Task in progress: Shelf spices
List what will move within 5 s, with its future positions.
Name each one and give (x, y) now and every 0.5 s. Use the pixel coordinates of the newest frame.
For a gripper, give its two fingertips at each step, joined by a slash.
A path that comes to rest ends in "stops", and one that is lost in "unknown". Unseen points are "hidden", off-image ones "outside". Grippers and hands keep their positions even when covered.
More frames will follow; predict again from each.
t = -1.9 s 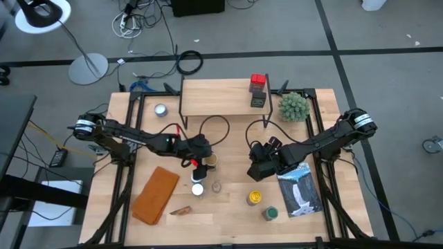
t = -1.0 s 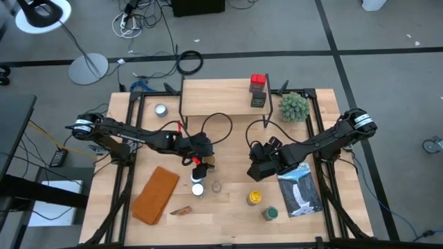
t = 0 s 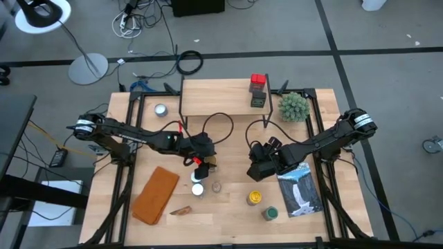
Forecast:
spice jar with tan lid: (210, 164) (210, 164) (210, 164) (210, 164) (211, 164) (211, 162) (207, 142) (199, 109) (194, 87) (196, 82) (195, 82)
robot's left gripper: (217, 154)/(217, 165) (217, 153)/(218, 166) (216, 152)/(216, 168) (211, 153)/(211, 169) (213, 155)/(213, 168) (213, 155)/(213, 168) (212, 139)/(213, 152) (203, 97)/(207, 110) (191, 72)/(196, 81) stops

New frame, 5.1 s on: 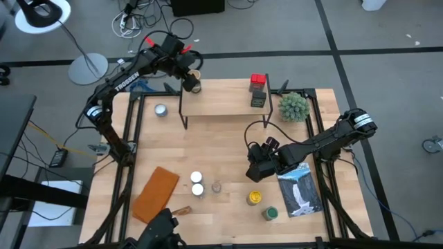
robot's left gripper: (192, 73)/(199, 82) (192, 73)/(198, 82) (192, 73)/(198, 82) (191, 72)/(198, 82) (189, 69)/(197, 81) (184, 75)/(190, 88) (179, 109)/(181, 127) (184, 132)/(186, 149) (185, 132)/(187, 147) (188, 133)/(191, 149) (188, 134)/(191, 150)
robot's right gripper: (250, 160)/(255, 151) (250, 160)/(255, 151) (250, 160)/(255, 151) (250, 160)/(255, 151) (250, 160)/(255, 151) (249, 161)/(255, 152) (247, 162)/(253, 153) (240, 163)/(246, 154) stops

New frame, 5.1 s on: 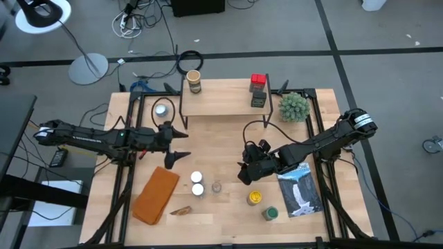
spice jar with white lid: (197, 179) (197, 179) (197, 179) (199, 179) (200, 176) (201, 172) (201, 172) (201, 172) (204, 169) (207, 154) (210, 122)
robot's left gripper: (189, 136)/(191, 153) (184, 152)/(184, 168) (187, 158)/(187, 174) (194, 164)/(194, 180) (198, 167)/(197, 184) (199, 161)/(200, 178) (201, 162)/(202, 180) (203, 163)/(203, 176) (204, 165)/(204, 174) (211, 151)/(212, 162) (214, 106)/(216, 117)

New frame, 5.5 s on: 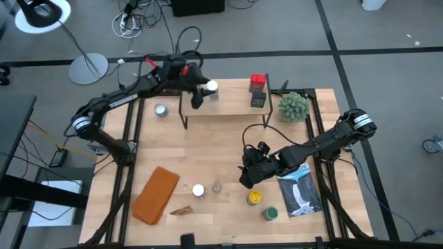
robot's left gripper: (213, 82)/(215, 91) (217, 75)/(220, 83) (216, 75)/(218, 83) (215, 76)/(218, 84) (215, 76)/(218, 84) (215, 75)/(218, 85) (216, 73)/(219, 83) (207, 66)/(211, 77) (186, 88)/(191, 101) (176, 122)/(177, 135) (182, 130)/(184, 140)

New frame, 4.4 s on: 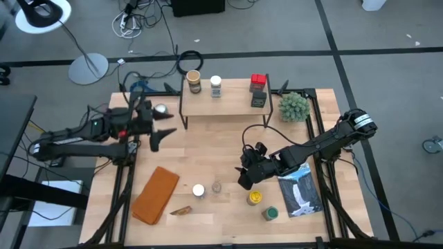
robot's left gripper: (174, 116)/(177, 129) (180, 130)/(182, 140) (189, 139)/(188, 150) (199, 159)/(195, 173) (201, 176)/(196, 189) (201, 182)/(197, 195) (203, 184)/(199, 198) (203, 185)/(199, 199) stops

